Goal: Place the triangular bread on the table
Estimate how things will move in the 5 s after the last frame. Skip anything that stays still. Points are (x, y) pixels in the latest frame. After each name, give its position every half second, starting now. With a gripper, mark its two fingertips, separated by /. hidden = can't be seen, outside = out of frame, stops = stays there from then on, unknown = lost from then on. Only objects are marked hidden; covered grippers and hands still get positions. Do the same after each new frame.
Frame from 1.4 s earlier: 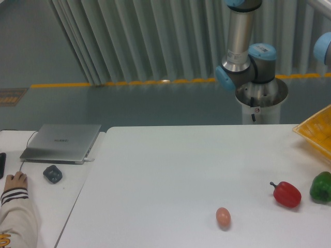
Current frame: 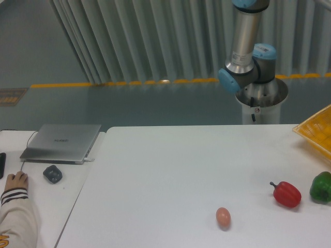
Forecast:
triangular bread: hidden hidden hidden hidden hidden hidden hidden (330, 154) (324, 166) (303, 182) (282, 197)
gripper: outside outside outside outside outside outside outside outside outside (300, 173)/(300, 173) (282, 190)/(279, 189)

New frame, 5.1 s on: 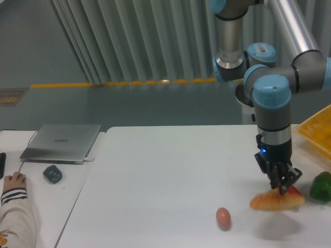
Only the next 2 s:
triangular bread: (277, 200) (276, 231) stops
gripper: (283, 193)/(274, 187) (291, 192)/(266, 177) (309, 176)/(285, 160) outside/(323, 139) outside

